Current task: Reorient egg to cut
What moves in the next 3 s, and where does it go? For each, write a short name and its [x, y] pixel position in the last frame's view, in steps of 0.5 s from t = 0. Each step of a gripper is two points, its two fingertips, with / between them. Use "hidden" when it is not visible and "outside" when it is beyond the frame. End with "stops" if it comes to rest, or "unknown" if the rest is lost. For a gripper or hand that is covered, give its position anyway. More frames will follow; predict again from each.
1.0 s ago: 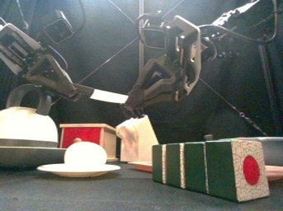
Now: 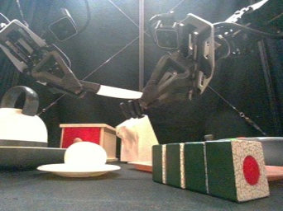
white egg: [85, 156] [85, 156] [85, 156] [85, 156] [91, 156] [99, 156] [99, 156]
toy knife with white blade: [114, 91] [104, 83] [95, 76] [88, 70] [86, 70] [85, 72] [84, 72]
left gripper: [82, 94]/[85, 91] [73, 87]/[76, 84] [63, 80]/[67, 77] [56, 76]/[60, 73] [53, 76]/[58, 73] stops
right gripper: [144, 107]/[140, 103] [141, 122]/[137, 118] [138, 137]/[134, 133] [127, 154]/[123, 150] [115, 164]/[111, 160] [114, 160]/[109, 156] [111, 158]/[107, 154]

